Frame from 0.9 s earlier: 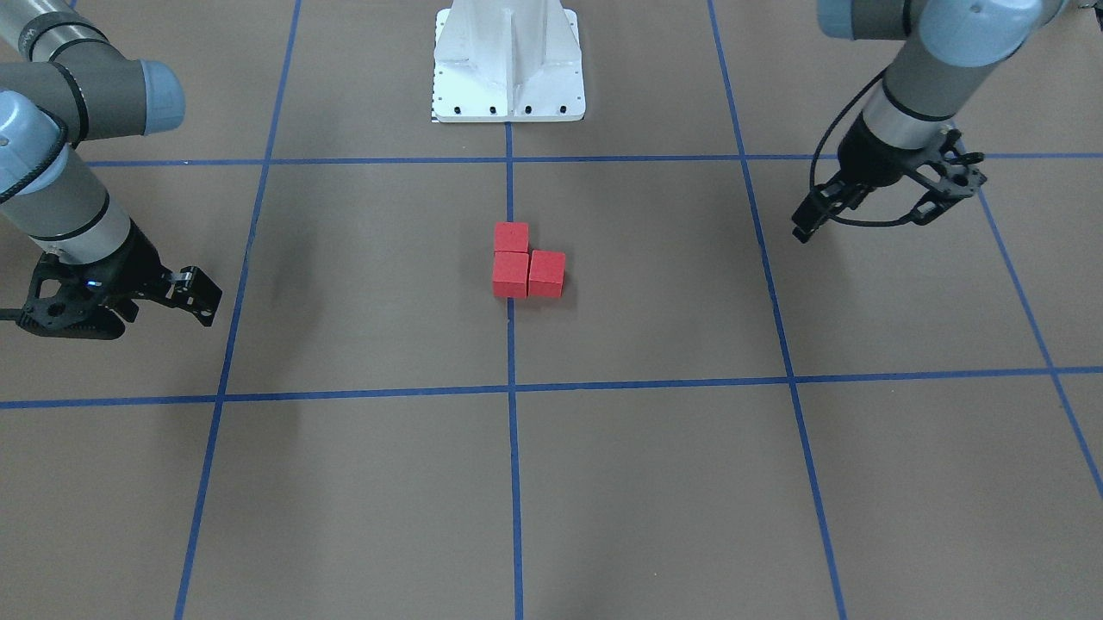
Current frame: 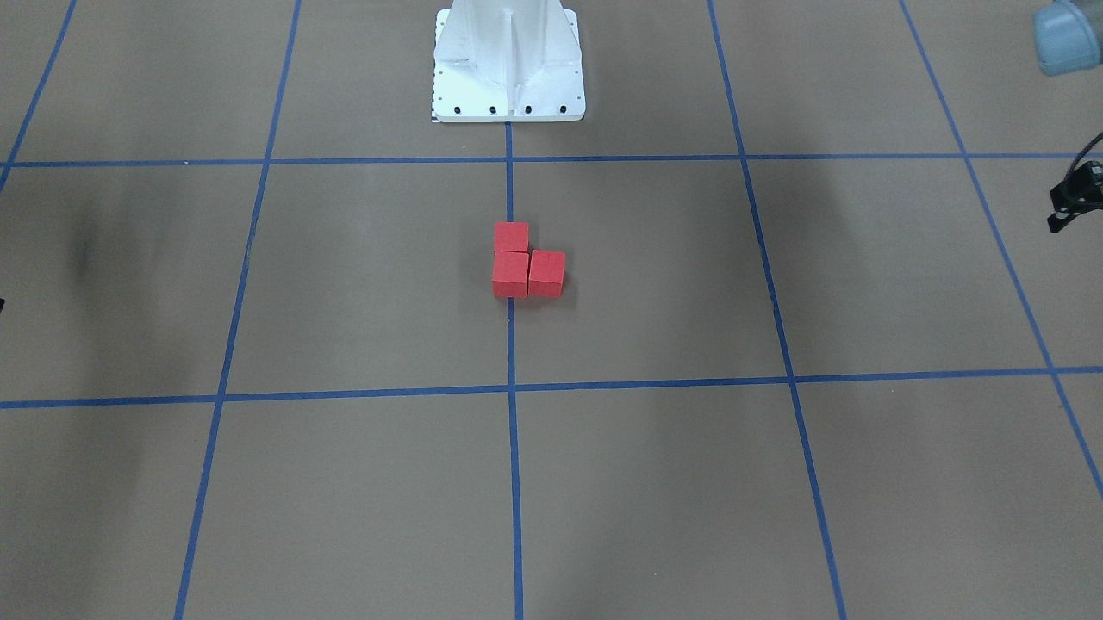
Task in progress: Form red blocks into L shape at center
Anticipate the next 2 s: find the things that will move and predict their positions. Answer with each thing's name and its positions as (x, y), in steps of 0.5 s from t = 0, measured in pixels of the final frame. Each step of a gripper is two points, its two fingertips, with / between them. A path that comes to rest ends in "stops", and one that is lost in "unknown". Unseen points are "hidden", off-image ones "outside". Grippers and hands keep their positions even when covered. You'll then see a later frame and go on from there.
robot's left gripper: outside/(1057, 229) outside/(1101, 227) stops

